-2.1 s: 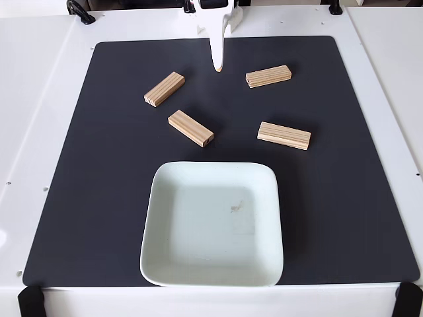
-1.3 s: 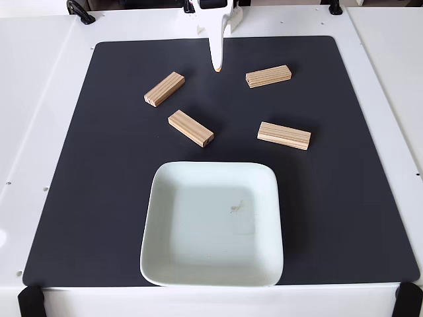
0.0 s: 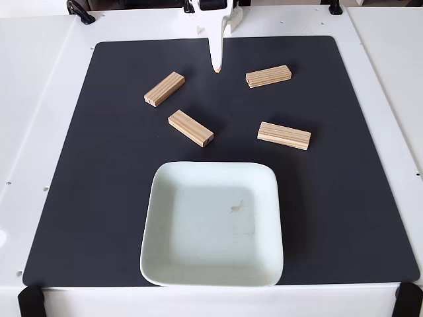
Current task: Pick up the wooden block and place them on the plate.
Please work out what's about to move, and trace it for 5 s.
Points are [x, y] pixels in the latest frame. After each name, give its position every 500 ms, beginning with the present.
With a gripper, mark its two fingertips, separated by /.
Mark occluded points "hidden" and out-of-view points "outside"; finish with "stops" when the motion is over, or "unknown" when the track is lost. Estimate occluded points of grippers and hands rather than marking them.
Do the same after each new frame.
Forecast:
gripper: [218, 73]/[218, 72] [215, 31]/[215, 31] outside [187, 33]/[187, 33] [155, 46]/[160, 49] [156, 67]/[179, 79] [156, 89]/[177, 101] [166, 95]/[187, 107] [171, 95]/[179, 100] [168, 90]/[174, 94] outside

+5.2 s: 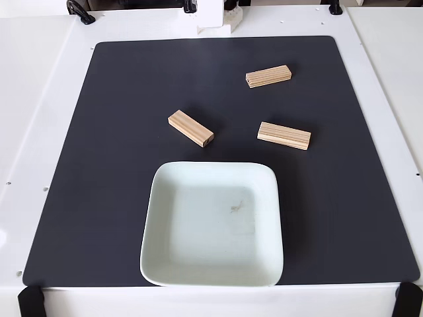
wooden block: hidden [202, 161] [212, 201] [211, 222] [217, 238] [223, 242] stops
gripper: outside [200, 127]/[199, 125] [216, 216]/[217, 219] [212, 227]/[210, 230] [211, 228]/[208, 234] [218, 227]/[213, 239] [209, 127]/[208, 127] [212, 61]/[212, 61] [194, 83]/[194, 83] [196, 108]/[191, 112] [197, 111]/[179, 127]

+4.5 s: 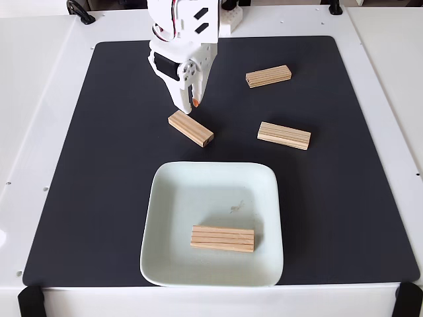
wooden block: [191, 128] [191, 128] [191, 128] [194, 125] [217, 79] [231, 101] [223, 174] [216, 233] [213, 256] [208, 255] [208, 255]
gripper: [196, 108]/[191, 112] [197, 111]/[179, 127] [198, 122]/[180, 138] [197, 122]/[191, 127] [223, 66]/[221, 68] [219, 101]/[219, 97] [208, 214]/[208, 216] [210, 226]/[210, 229] [210, 226]/[208, 240] [221, 200]/[221, 205] [275, 95]/[275, 95]

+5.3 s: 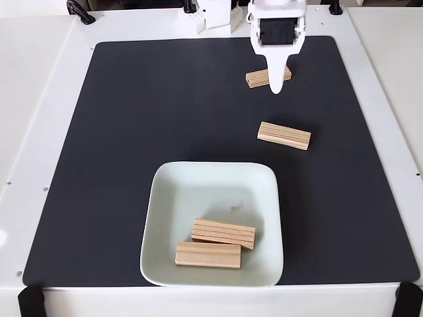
wooden block: [284, 135] [284, 135] [284, 135] [284, 135] [284, 134] [291, 120] [299, 75] [230, 83] [188, 184] [215, 197] [218, 193]
gripper: [275, 92]/[275, 92] [282, 118]/[282, 118] [291, 118]/[287, 139] [283, 126]/[280, 143] [284, 126]/[281, 139] [284, 125]/[283, 132] [288, 77]/[289, 77] [220, 82]/[220, 76] [186, 177]/[185, 181] [209, 191]/[210, 196] [212, 187]/[213, 192]

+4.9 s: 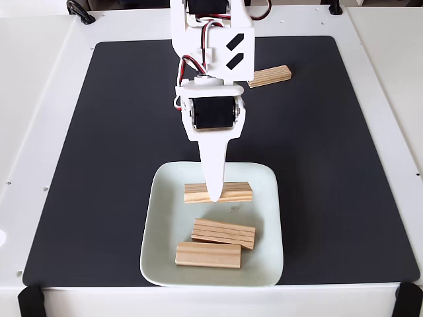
wooden block: [218, 192] [217, 197] [207, 200] [207, 218] [206, 240] stops
gripper: [212, 187]/[213, 192] [213, 192]/[213, 197] [204, 195]/[203, 200] [204, 197]/[202, 206] [204, 193]/[195, 218] [242, 94]/[242, 94] [256, 65]/[256, 65] [254, 50]/[255, 52] [255, 59]/[272, 79] [256, 73]/[272, 95] [255, 77]/[270, 96]

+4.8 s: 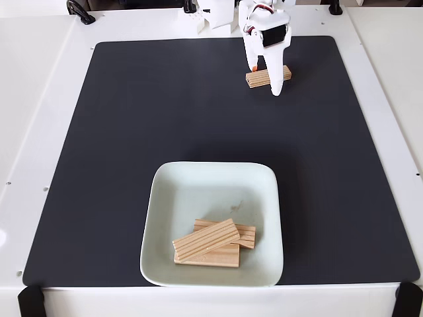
wooden block: [268, 77] [268, 75] [277, 76] [245, 107] [214, 162] [202, 188] [205, 194] [208, 200] stops
gripper: [255, 75]/[270, 97] [259, 77]/[263, 82] [268, 82]/[272, 86] [238, 103]/[239, 105] [202, 178]/[200, 183] [195, 188]/[193, 193] [195, 186]/[184, 212] [207, 147]/[203, 151] [227, 56]/[227, 56] [224, 26]/[224, 26] [219, 65]/[219, 65]

